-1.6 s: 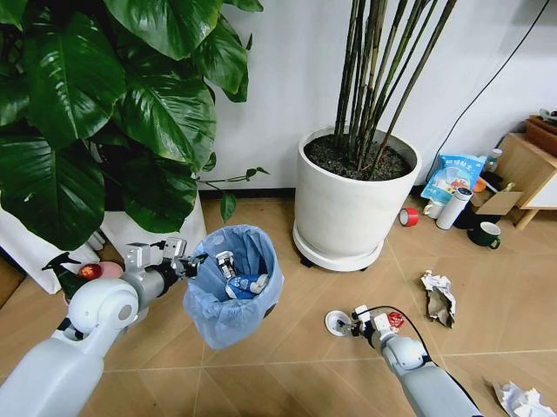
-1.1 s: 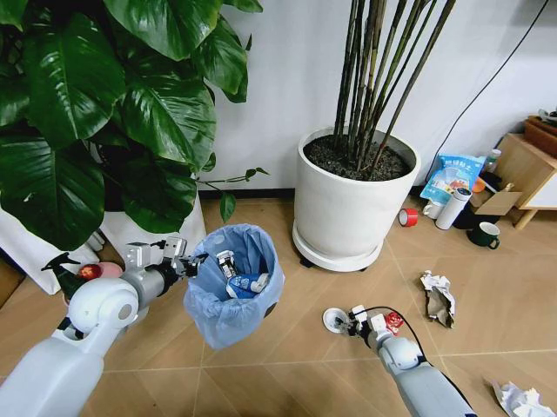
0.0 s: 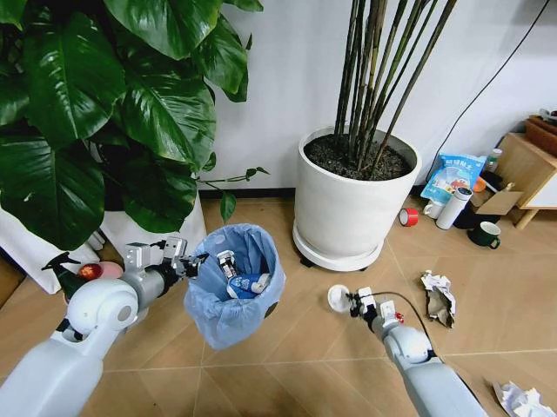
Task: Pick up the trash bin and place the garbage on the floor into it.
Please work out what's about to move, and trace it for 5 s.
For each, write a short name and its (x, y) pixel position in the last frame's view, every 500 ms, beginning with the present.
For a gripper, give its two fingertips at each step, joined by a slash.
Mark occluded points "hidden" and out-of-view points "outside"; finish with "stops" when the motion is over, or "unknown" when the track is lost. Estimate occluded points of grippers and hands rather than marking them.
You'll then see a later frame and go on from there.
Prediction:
trash bin with blue bag: (235, 285) (243, 289) (252, 292) (256, 293) (256, 291) (249, 291) stops
white plastic cup lid: (340, 299) (309, 278) (279, 257) (258, 262) (250, 275) (242, 275) stops
blue paper cup: (248, 286) (256, 291) (264, 295) (268, 297) (267, 299) (260, 299) stops
small black and white carton: (228, 265) (237, 268) (245, 271) (250, 274) hidden hidden hidden hidden hidden hidden hidden
robot's left gripper: (207, 256)/(207, 256) (215, 258)/(215, 258) (231, 263)/(231, 263) (233, 261)/(233, 261) (232, 259)/(232, 259) (224, 259)/(224, 259) stops
robot's right gripper: (347, 295)/(347, 295) (347, 229)/(346, 229) (289, 223)/(289, 223) (271, 243)/(263, 250) (295, 224)/(272, 241) (380, 259)/(351, 266) (414, 316)/(383, 312) (421, 328)/(390, 319) (411, 323)/(382, 315) (403, 326)/(379, 320) (395, 324)/(383, 321)

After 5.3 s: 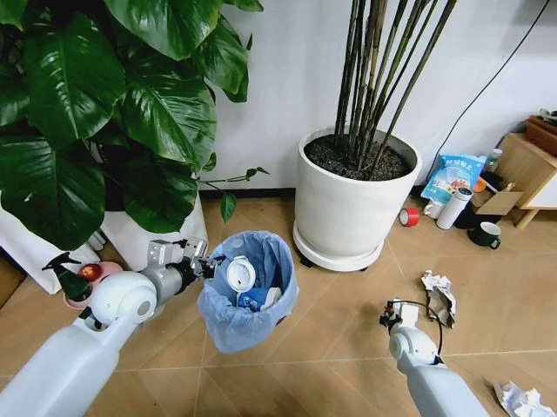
crushed red can: (393, 310) (366, 277) (328, 210) (267, 227) (264, 243) (270, 243) (273, 241) (272, 237) (270, 236) (267, 238) (264, 241)
robot's right gripper: (391, 314)/(385, 312) (369, 289)/(363, 289) (321, 216)/(316, 217) (260, 233)/(255, 235) (258, 240)/(241, 248) (262, 238)/(237, 252) (271, 239)/(248, 257) (276, 235)/(253, 253) (264, 233)/(242, 250) (263, 234)/(244, 249) (257, 238)/(250, 244)

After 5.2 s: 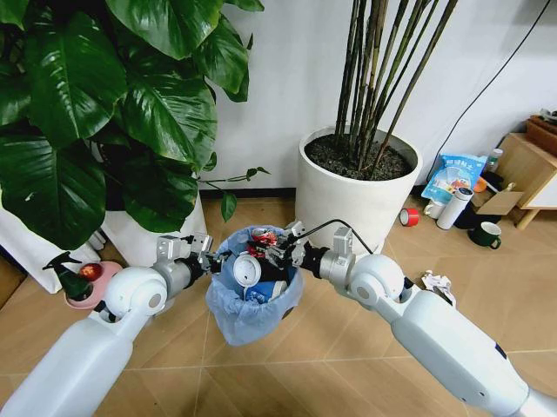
crushed red can: (262, 242) (266, 239) (273, 241) (277, 252) (277, 282) (276, 282) (275, 283) (276, 286) stops
torn brown and white cardboard: (439, 299) (439, 299) (439, 299) (439, 299) (439, 299) (439, 299) (439, 299) (416, 300) (388, 300) (360, 301) (360, 301)
robot's right gripper: (255, 239)/(251, 243) (259, 235)/(250, 243) (270, 235)/(250, 255) (275, 233)/(254, 253) (289, 214)/(266, 231) (344, 228)/(314, 240) (379, 250)/(347, 258) (387, 255)/(356, 261) (400, 265)/(368, 270) (395, 284)/(368, 285) (385, 292)/(360, 292)

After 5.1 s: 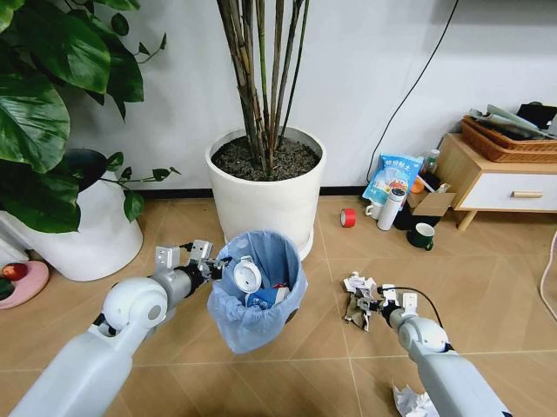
trash bin with blue bag: (257, 291) (258, 291) (258, 291) (258, 291) (259, 294) (267, 300) (275, 300) (278, 298) (276, 295) (274, 293) (266, 290)
white plastic cup lid: (247, 275) (248, 275) (248, 275) (248, 275) (250, 278) (259, 283) (266, 285) (272, 284) hidden hidden (255, 272)
crushed red can: (280, 288) (281, 288) (281, 288) (281, 288) (283, 291) (292, 298) (295, 301) hidden hidden hidden hidden
torn brown and white cardboard: (359, 301) (359, 301) (358, 297) (356, 294) (369, 244) (342, 224) (303, 238) (281, 261) (282, 271) (283, 279) (278, 279)
blue paper cup: (267, 298) (268, 298) (268, 298) (268, 299) (270, 302) (278, 308) (284, 309) (288, 305) (286, 302) (283, 300) (275, 299)
robot's left gripper: (230, 260)/(230, 260) (231, 260)/(231, 260) (231, 259)/(231, 259) (230, 259)/(231, 259) (233, 261)/(233, 262) (244, 266)/(244, 266) (254, 266)/(254, 266) (255, 263)/(255, 263) (251, 261)/(251, 261) (247, 260)/(247, 260) (243, 258)/(243, 258)
robot's right gripper: (381, 295)/(357, 295) (374, 302)/(355, 301) (366, 300)/(360, 300) (368, 292)/(368, 292) (383, 245)/(383, 245) (353, 216)/(353, 216) (318, 228)/(318, 228) (306, 235)/(296, 244) (318, 232)/(292, 253) (325, 241)/(299, 264) (353, 229)/(321, 245)

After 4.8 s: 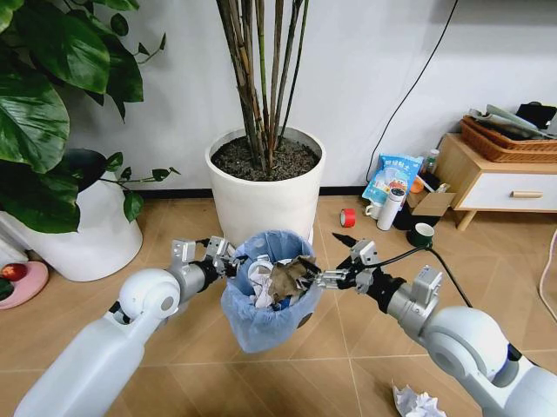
trash bin with blue bag: (272, 291) (259, 288) (261, 288) (265, 287) (267, 290) (267, 288) (267, 288) (269, 291) (271, 295) (277, 297) (278, 295)
white plastic cup lid: (260, 273) (247, 270) (250, 269) (252, 268) (255, 272) (255, 270) (256, 270) (257, 272) (259, 275) (265, 280) (266, 276)
torn brown and white cardboard: (283, 280) (271, 278) (274, 278) (276, 277) (278, 281) (278, 279) (278, 279) (281, 282) (284, 285) (289, 288) (289, 286)
crumpled white paper: (418, 405) (418, 405) (418, 405) (418, 405) (418, 405) (420, 404) (425, 404) (424, 350) (392, 245) (329, 217) (287, 244)
blue paper cup: (280, 300) (268, 298) (271, 298) (273, 297) (276, 301) (276, 299) (277, 300) (278, 303) (280, 306) (286, 309) (287, 305)
robot's left gripper: (246, 258)/(246, 258) (233, 257)/(233, 257) (235, 255)/(235, 255) (237, 255)/(237, 255) (239, 258)/(239, 258) (240, 257)/(240, 257) (240, 256)/(240, 256) (241, 258)/(242, 258) (244, 261)/(244, 261) (252, 264)/(252, 264) (252, 260)/(252, 261)
robot's right gripper: (332, 236)/(303, 258) (387, 241)/(354, 252) (427, 309)/(398, 321) (434, 385)/(406, 400) (419, 398)/(391, 408) (414, 392)/(392, 399) (409, 393)/(405, 393) (407, 353)/(407, 353) (372, 232)/(372, 232) (300, 199)/(300, 199) (268, 227)/(268, 227)

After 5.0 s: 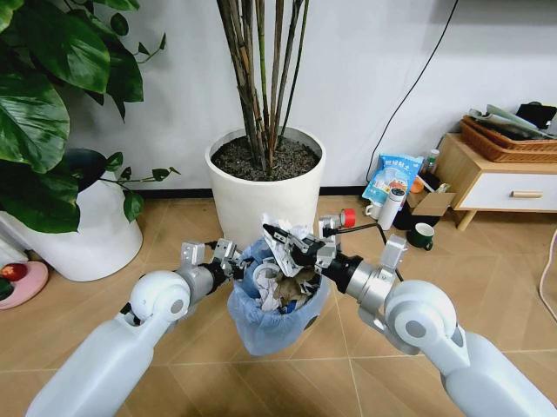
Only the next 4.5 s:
trash bin with blue bag: (278, 295) (278, 290) (278, 289) (277, 288) (275, 287) (270, 287) (265, 286) (261, 286) stops
torn brown and white cardboard: (289, 286) (289, 282) (289, 281) (289, 280) (288, 278) (283, 277) (279, 277) stops
crumpled white paper: (287, 244) (292, 254) (293, 257) (276, 266) (258, 275) (254, 275) (249, 275) (245, 275) stops
blue paper cup: (287, 305) (287, 301) (287, 301) (285, 300) (283, 300) (278, 299) (274, 298) (270, 298) stops
robot's left gripper: (252, 260)/(252, 261) (252, 256)/(252, 256) (252, 255)/(252, 255) (251, 256)/(252, 256) (247, 255)/(247, 255) (231, 258)/(231, 258) stops
robot's right gripper: (268, 227)/(268, 227) (282, 232)/(271, 236) (296, 226)/(270, 239) (307, 210)/(279, 223) (346, 207)/(317, 217) (392, 235)/(357, 243) (404, 247)/(366, 253) (403, 255)/(365, 261) (403, 256)/(365, 264) (403, 259)/(365, 266)

